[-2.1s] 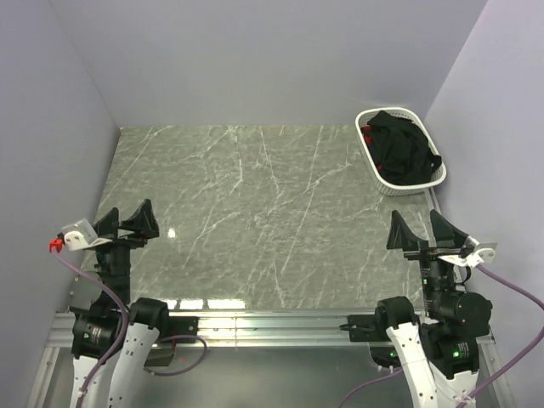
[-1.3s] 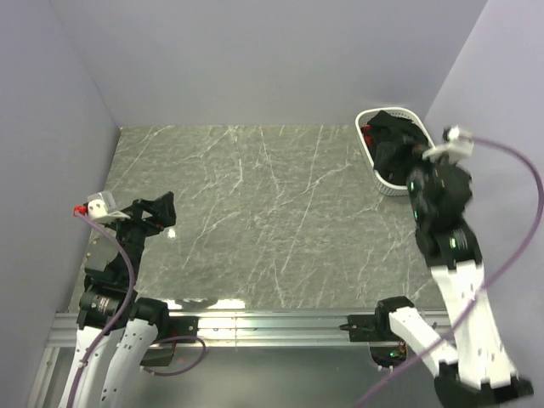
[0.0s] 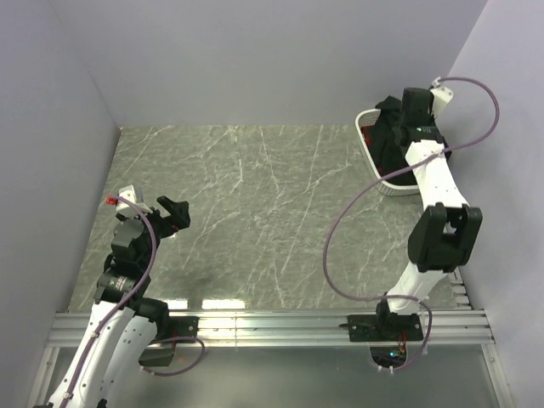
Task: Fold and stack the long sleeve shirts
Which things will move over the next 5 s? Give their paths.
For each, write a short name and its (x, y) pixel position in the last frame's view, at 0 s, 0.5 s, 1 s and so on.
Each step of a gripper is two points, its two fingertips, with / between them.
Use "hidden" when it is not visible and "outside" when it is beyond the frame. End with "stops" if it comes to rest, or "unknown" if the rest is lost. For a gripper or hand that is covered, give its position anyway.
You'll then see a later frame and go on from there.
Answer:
black long sleeve shirt: (403, 140) (349, 105) (265, 108) (261, 182) (279, 188) (279, 188) (279, 188) (279, 188) (276, 192) (264, 207) (253, 215)
robot's left gripper: (159, 211)/(186, 202) (158, 212)/(185, 203) (154, 213)/(181, 203) (154, 214)/(181, 203) (176, 211)/(201, 200) (207, 178)/(228, 165) (227, 167)/(244, 156) (247, 175)/(259, 170) (252, 173)/(252, 173) (185, 165)/(185, 165) (156, 183)/(156, 183)
robot's right gripper: (410, 127)/(410, 127) (351, 48)/(351, 48) (273, 25)/(273, 25) (320, 136)/(336, 140) (332, 167)/(353, 176) (290, 178)/(313, 182) (270, 168)/(292, 174) (290, 185)/(290, 185) (327, 196)/(327, 196) (368, 195)/(368, 195) (353, 169)/(371, 181)

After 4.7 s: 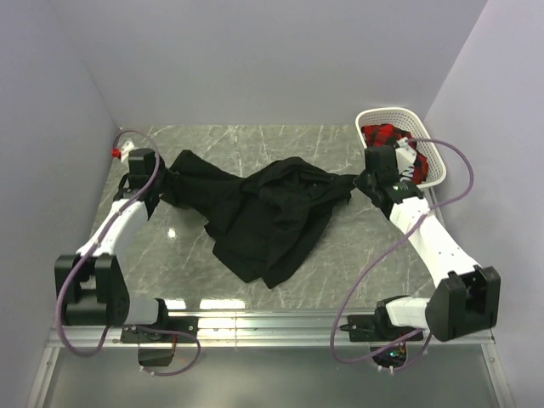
black long sleeve shirt: (259, 213) (247, 216) (239, 214) (236, 213) (236, 213) (236, 213) (235, 209) (233, 205) (229, 210) (224, 216) (224, 216)
robot's left gripper: (173, 173)/(173, 173) (157, 182)/(157, 182) (153, 140)/(170, 127) (186, 215)/(206, 199) (195, 246)/(211, 229) (207, 242)/(207, 242) (192, 229)/(192, 229) (163, 203)/(163, 203) (144, 200)/(148, 196) (138, 187)/(161, 172) (174, 208)/(197, 196)
robot's right gripper: (363, 180)/(363, 181) (316, 179)/(337, 185) (280, 208)/(299, 210) (272, 203)/(290, 207) (272, 206)/(289, 210) (272, 204)/(286, 208) (284, 205)/(284, 205) (323, 219)/(323, 219) (302, 285)/(314, 279) (301, 227)/(318, 226) (290, 217)/(305, 220)

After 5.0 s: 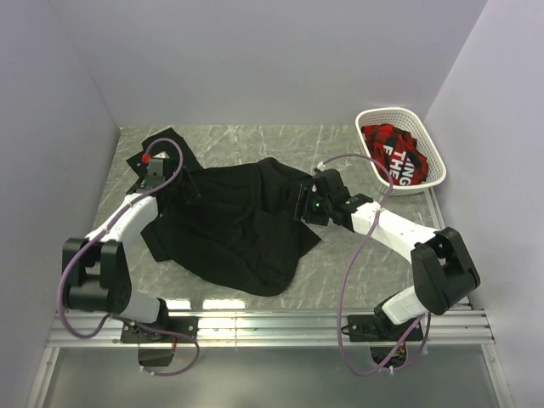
robot's left gripper: (174, 208)/(197, 196) (193, 199)/(213, 187) (180, 192)/(194, 174) (170, 192)/(183, 172) (156, 193)/(176, 175) (159, 225)/(180, 208) (160, 231)/(181, 215) (159, 235)/(180, 220) (167, 222)/(189, 208) (179, 206)/(203, 195) (206, 182)/(229, 174)
robot's right gripper: (290, 217)/(305, 220) (291, 213)/(296, 214) (315, 206)/(315, 206) (324, 258)/(340, 257) (302, 211)/(321, 213) (288, 214)/(304, 217) (308, 214)/(308, 214) (348, 190)/(351, 191) (317, 199)/(335, 203) (261, 214)/(278, 217) (252, 221)/(265, 226)

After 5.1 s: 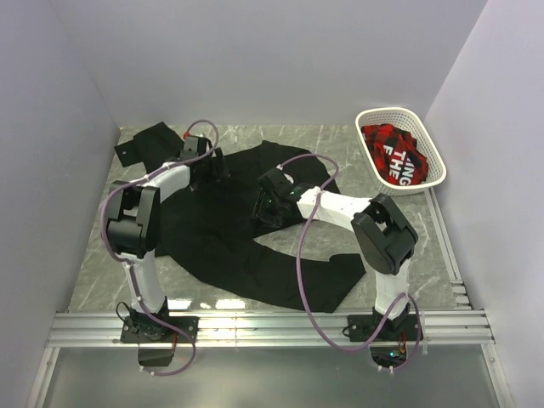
black long sleeve shirt: (230, 215) (230, 215) (233, 218) (233, 218) (233, 218) (234, 219) (234, 220) (235, 220) (235, 220) (227, 225) (224, 227)
robot's left gripper: (207, 186)/(229, 178) (207, 180)/(229, 172) (205, 176)/(225, 165) (199, 178)/(222, 167) (187, 246)/(210, 232) (172, 248)/(192, 229) (171, 226)/(194, 209) (226, 206)/(251, 202) (254, 230)/(278, 234) (216, 249)/(242, 247) (253, 214)/(277, 219)
robot's right gripper: (251, 220)/(262, 224) (255, 231)/(255, 231) (259, 276)/(265, 274) (287, 229)/(308, 229) (307, 193)/(328, 200) (328, 230)/(341, 233) (332, 245)/(348, 251) (318, 191)/(333, 197) (331, 234)/(344, 240) (320, 256)/(333, 261) (303, 181)/(312, 185)

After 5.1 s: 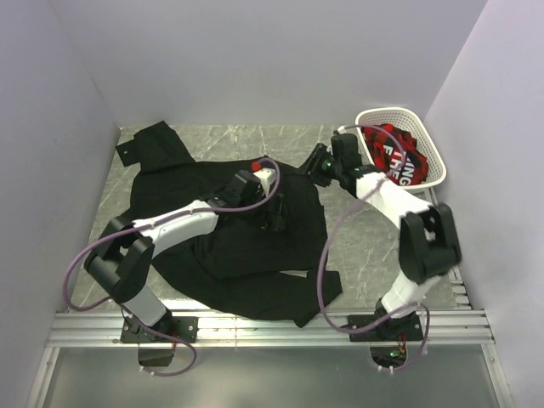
robot's left gripper: (261, 218)/(284, 224) (263, 232)/(284, 240) (260, 244)/(281, 252) (261, 244)/(281, 253) (261, 248)/(280, 257) (259, 252)/(277, 261) (255, 254)/(274, 263) stops
robot's right gripper: (297, 172)/(305, 177) (287, 168)/(295, 175) (287, 166)/(294, 174) (290, 168)/(295, 176) (294, 158)/(296, 162) (316, 142)/(318, 147) (291, 158)/(297, 163) (289, 174)/(295, 178) (286, 173)/(289, 175) (299, 159)/(299, 159) (304, 146)/(307, 149)

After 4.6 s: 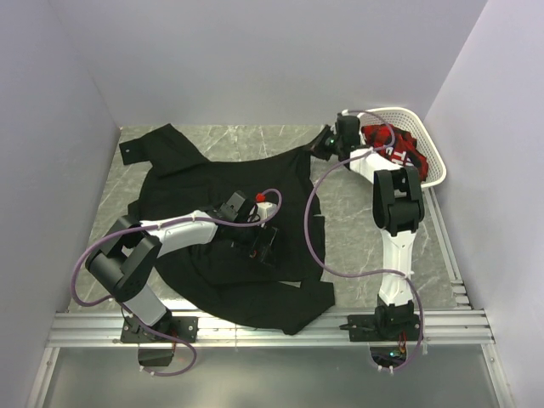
robot's left gripper: (254, 255)/(274, 264) (254, 254)/(274, 264) (259, 204)/(282, 213) (205, 175)/(229, 169) (187, 180)/(210, 172) (181, 182)/(204, 173) (176, 182)/(198, 171) (171, 180)/(194, 167) (172, 231)/(194, 215) (158, 241)/(178, 221) (163, 234)/(184, 216)
robot's right gripper: (303, 150)/(303, 150) (304, 147)/(313, 154) (315, 165)/(328, 172) (318, 205)/(329, 209) (315, 207)/(323, 209) (320, 210)/(320, 210) (324, 201)/(335, 204) (308, 191)/(319, 195) (302, 206)/(314, 211) (319, 193)/(329, 199) (293, 208)/(309, 212)

